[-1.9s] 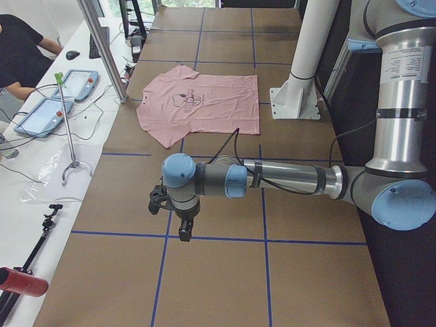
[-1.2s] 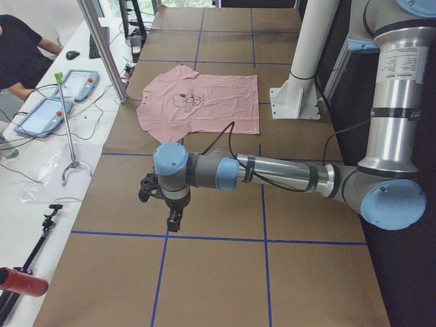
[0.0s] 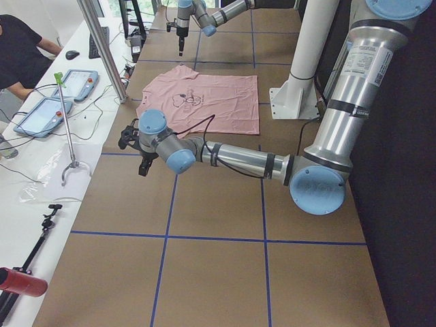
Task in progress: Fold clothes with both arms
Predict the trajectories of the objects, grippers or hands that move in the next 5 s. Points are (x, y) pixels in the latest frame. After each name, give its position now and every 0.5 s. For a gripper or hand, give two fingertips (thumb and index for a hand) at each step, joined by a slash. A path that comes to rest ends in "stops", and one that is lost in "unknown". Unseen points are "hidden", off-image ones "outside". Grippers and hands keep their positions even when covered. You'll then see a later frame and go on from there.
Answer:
human hand on the right: outside outside outside outside (63, 42)/(65, 42) (35, 15)/(38, 14) (35, 17)/(38, 15) (34, 19)/(37, 17) (33, 20)/(37, 18) (33, 22)/(36, 20) (36, 26)/(39, 25)
robot's left gripper: (146, 172)/(154, 153) (146, 164)/(154, 147) (146, 162)/(154, 144) (146, 160)/(154, 142) (146, 159)/(154, 142) (146, 159)/(154, 141) (146, 159)/(153, 141) (146, 156)/(153, 138) (146, 154)/(153, 137) (155, 143)/(159, 126) (169, 137)/(169, 122)
robot's right gripper: (181, 57)/(181, 51) (180, 65)/(180, 59) (181, 67)/(181, 61) (181, 67)/(181, 64) (179, 66)/(179, 66) (178, 69)/(178, 69) (179, 83)/(179, 83) (174, 86)/(174, 86) (173, 87)/(173, 86) (177, 87)/(179, 82) (188, 74)/(191, 66)

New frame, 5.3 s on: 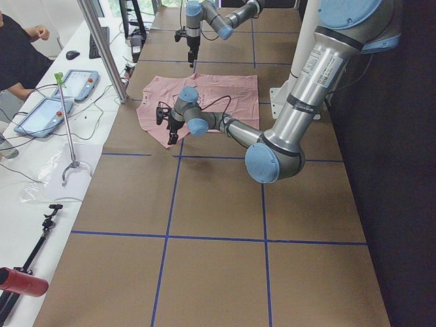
robot's left gripper: (169, 144)/(169, 130) (169, 152)/(168, 139) (167, 152)/(166, 140) (166, 148)/(166, 144) (167, 135)/(167, 134) (168, 110)/(168, 109) (170, 106)/(170, 105) (174, 104)/(172, 98) (186, 106)/(183, 93) (197, 104)/(196, 90) (201, 104)/(200, 91)
robot's right gripper: (192, 68)/(195, 60) (193, 65)/(197, 58) (194, 65)/(197, 58) (194, 65)/(197, 58) (194, 65)/(198, 58) (196, 64)/(200, 56) (198, 62)/(201, 55) (199, 62)/(202, 55) (214, 63)/(216, 56) (234, 72)/(237, 65) (248, 78)/(249, 71)

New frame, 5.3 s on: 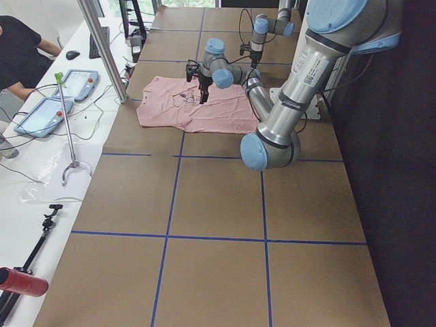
robot's left gripper: (201, 104)/(200, 90) (201, 102)/(201, 89) (201, 102)/(201, 89) (201, 102)/(201, 89) (217, 111)/(214, 98) (245, 123)/(240, 110) (252, 135)/(246, 123) (256, 137)/(250, 126) (258, 137)/(252, 127) (256, 133)/(255, 131) (258, 125)/(258, 125)
robot's right gripper: (251, 79)/(252, 71) (253, 80)/(254, 72) (254, 80)/(255, 75) (255, 78)/(255, 77) (254, 76)/(254, 76) (253, 74)/(253, 74) (252, 73)/(252, 73) (251, 72)/(251, 72) stops

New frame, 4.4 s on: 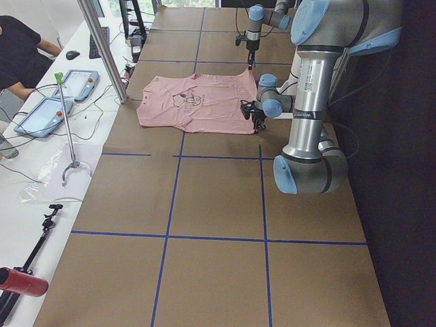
pink printed t-shirt: (199, 104) (204, 103) (209, 102) (218, 102) (220, 103) (211, 106) (207, 106) (203, 106) stops
robot's left gripper: (256, 134)/(254, 131) (257, 126)/(257, 126) (267, 114)/(267, 114) (280, 107)/(280, 106) (274, 106)/(274, 106) (241, 106)/(241, 106) (213, 112)/(213, 112) (192, 123)/(192, 122) (181, 123)/(181, 123) stops
robot's right gripper: (250, 70)/(250, 70) (250, 69)/(250, 69) (258, 65)/(258, 65) (274, 57)/(274, 57) (262, 57)/(262, 57) (232, 57)/(232, 57) (207, 60)/(207, 60) (193, 62)/(193, 62) (182, 69)/(182, 69) stops

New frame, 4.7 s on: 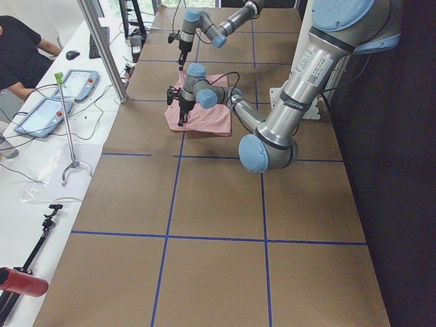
pink printed t-shirt: (200, 106) (200, 107) (200, 107) (200, 108) (200, 108) (200, 108) (200, 108) (200, 108) (200, 108) (205, 102) (222, 93)
robot's left gripper: (180, 126)/(180, 126) (180, 125)/(180, 125) (181, 128)/(180, 122) (182, 128)/(181, 116) (185, 124)/(183, 112) (188, 122)/(186, 110) (190, 121)/(187, 108) (190, 119)/(188, 107) (190, 119)/(188, 107) (192, 118)/(190, 106) (198, 115)/(195, 103)
robot's right gripper: (180, 70)/(180, 70) (180, 70)/(180, 70) (181, 71)/(182, 69) (182, 72)/(185, 66) (201, 74)/(204, 68) (213, 77)/(215, 71) (216, 78)/(219, 72) (219, 80)/(221, 74) (221, 78)/(221, 77) (228, 72)/(228, 71) (252, 66)/(252, 66)

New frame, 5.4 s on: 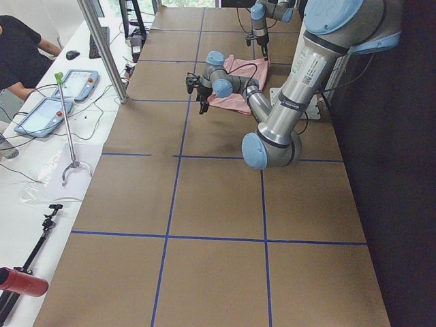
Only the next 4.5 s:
pink printed t-shirt: (238, 84) (237, 84) (236, 84) (234, 84) (234, 84) (234, 84) (234, 84) (234, 84) (232, 85) (227, 89)
robot's left gripper: (201, 114)/(198, 101) (216, 111)/(212, 99) (246, 112)/(239, 102) (253, 114)/(246, 104) (252, 115)/(246, 105) (252, 114)/(245, 105) (252, 114)/(245, 107) (249, 111)/(248, 110) (241, 110)/(241, 109) (220, 112)/(220, 112)
robot's right gripper: (266, 60)/(266, 60) (262, 60)/(262, 56) (250, 57)/(252, 52) (248, 57)/(250, 52) (247, 57)/(249, 52) stops

